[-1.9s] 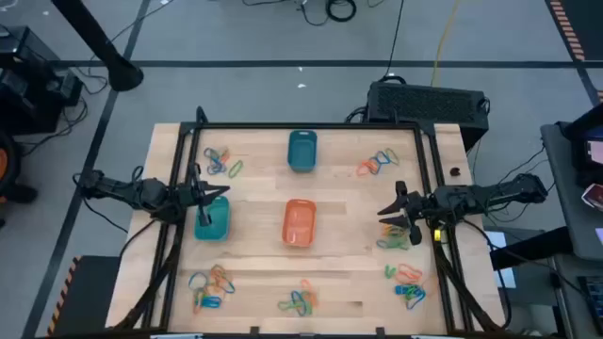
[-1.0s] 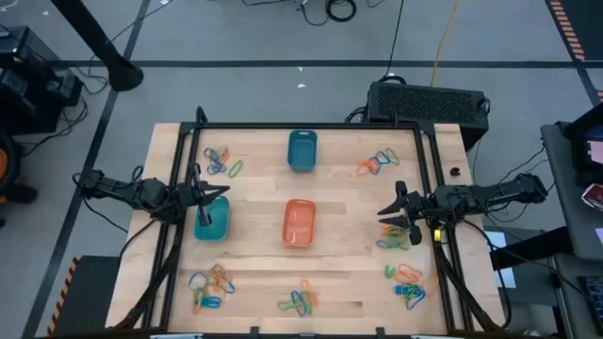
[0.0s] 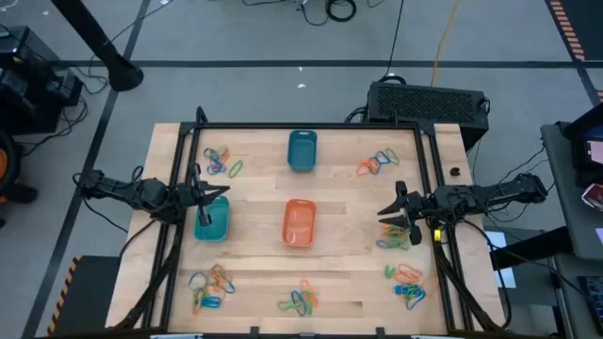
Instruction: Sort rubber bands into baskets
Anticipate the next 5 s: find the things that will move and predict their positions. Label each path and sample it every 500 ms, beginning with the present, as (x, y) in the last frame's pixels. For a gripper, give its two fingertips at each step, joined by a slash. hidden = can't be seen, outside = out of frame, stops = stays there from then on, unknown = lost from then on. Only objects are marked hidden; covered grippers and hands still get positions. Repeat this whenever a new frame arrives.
robot's left gripper: (231, 188)/(231, 188) (230, 188)/(231, 188) (227, 187)/(227, 187) (227, 192)/(227, 192) (245, 195)/(245, 195) (255, 184)/(255, 185) (257, 170)/(257, 170) (257, 170)/(258, 172) (259, 166)/(264, 175) stops
robot's right gripper: (378, 221)/(377, 215) (378, 221)/(377, 215) (378, 219)/(377, 213) (377, 207)/(376, 202) (368, 198)/(369, 193) (360, 171)/(363, 164) (356, 164)/(360, 158) (354, 165)/(358, 160) (357, 162)/(363, 155) (359, 165)/(366, 158) (358, 160)/(363, 155)

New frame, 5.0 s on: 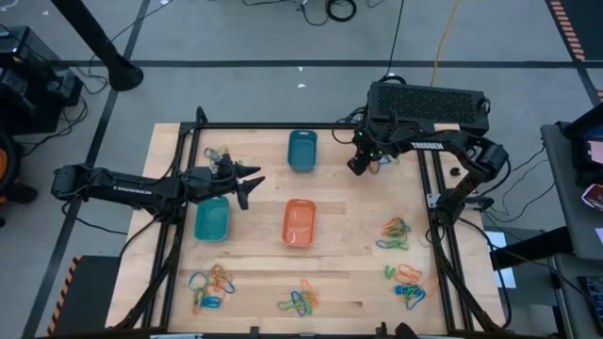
orange rubber band: (369, 166) (369, 166) (369, 166) (366, 160) (362, 153) (338, 175) (314, 196) (295, 223) (297, 229) stops
orange rubber band: hidden (364, 169) hidden hidden (358, 159) (355, 160) stops
robot's right gripper: (358, 160)/(363, 155) (355, 158)/(360, 154) (356, 166)/(364, 159) (363, 164)/(363, 164) (358, 144)/(358, 144) (342, 156)/(342, 156) (306, 186)/(306, 186) (296, 216)/(296, 216) (297, 222)/(297, 222) stops

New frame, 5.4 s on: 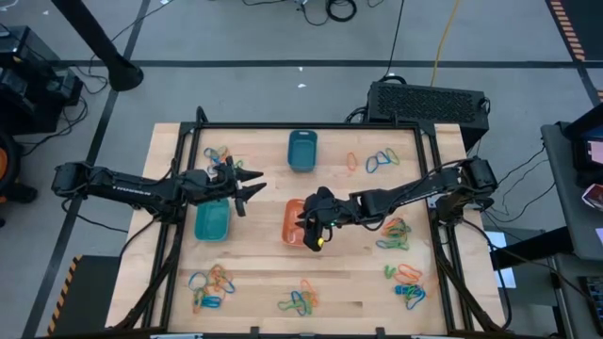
robot's left gripper: (264, 174)/(267, 184) (264, 174)/(267, 184) (264, 174)/(267, 183) (267, 192)/(266, 202) stops
robot's right gripper: (296, 224)/(298, 218) (330, 242)/(332, 236) (359, 266)/(362, 261) (385, 275)/(389, 269) (402, 272)/(405, 266) (402, 272)/(405, 267) (405, 275)/(408, 270) (411, 274)/(411, 274) (414, 276)/(414, 276) (411, 278)/(413, 275) (414, 276)/(419, 270)

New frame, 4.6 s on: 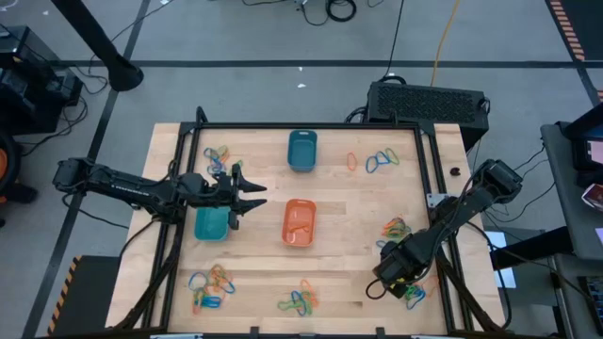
robot's left gripper: (267, 189)/(267, 201) (267, 189)/(267, 201) (267, 189)/(267, 201) (267, 189)/(267, 201) (267, 189)/(267, 201) (268, 187)/(268, 198) (266, 183)/(268, 194) (266, 183)/(268, 193) (266, 183)/(268, 193) (259, 215)/(257, 225) (241, 258)/(238, 268)
robot's right gripper: (410, 278)/(413, 275) (417, 276)/(422, 269) (412, 277)/(417, 271) (413, 274)/(413, 274) (401, 257)/(401, 257) (306, 214)/(306, 214) (294, 216)/(294, 215) (299, 216)/(300, 214) (299, 216)/(303, 207) (284, 247)/(284, 235) (278, 262)/(277, 250)

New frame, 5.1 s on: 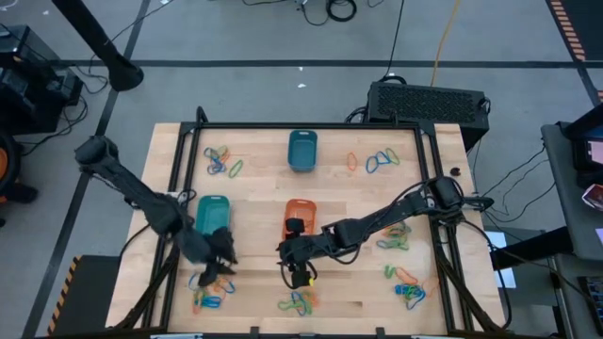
orange rubber band: (218, 276) hidden hidden hidden hidden hidden (259, 256) (263, 252) (264, 250) (277, 244) hidden
robot's left gripper: (237, 265)/(235, 275) (229, 272)/(229, 283) (226, 266)/(226, 277) (229, 272)/(229, 275) (233, 274)/(233, 274) (255, 256)/(255, 256) (261, 253)/(261, 253) (262, 251)/(262, 251) (262, 249)/(262, 253) (255, 255)/(253, 269) (249, 241)/(249, 254)
robot's right gripper: (278, 262)/(277, 251) (276, 268)/(275, 256) (276, 268)/(275, 256) (276, 267)/(275, 256) (276, 267)/(275, 255) (266, 267)/(265, 254) (265, 262)/(265, 249) (265, 254)/(265, 244) (269, 249)/(269, 249) (296, 226)/(296, 226) (300, 220)/(300, 218)

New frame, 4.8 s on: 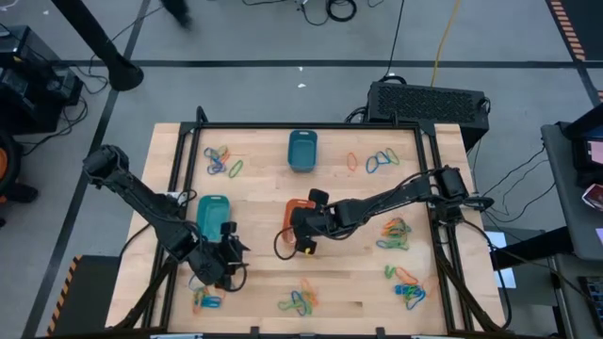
robot's left gripper: (250, 250)/(249, 263) (244, 228)/(245, 241) (232, 182)/(238, 193) (236, 186)/(241, 196) (261, 233)/(258, 246) (275, 240)/(270, 254) (274, 240)/(269, 254) (274, 240)/(269, 254) (266, 239)/(262, 252) stops
robot's right gripper: (299, 220)/(299, 219) (302, 221)/(303, 217) (299, 217)/(300, 210) (293, 237)/(293, 231) (300, 274)/(299, 268) (302, 287)/(301, 281) (300, 287)/(298, 282) (301, 289)/(298, 279) (301, 289)/(298, 279) (303, 289)/(300, 280) (298, 282)/(298, 282)

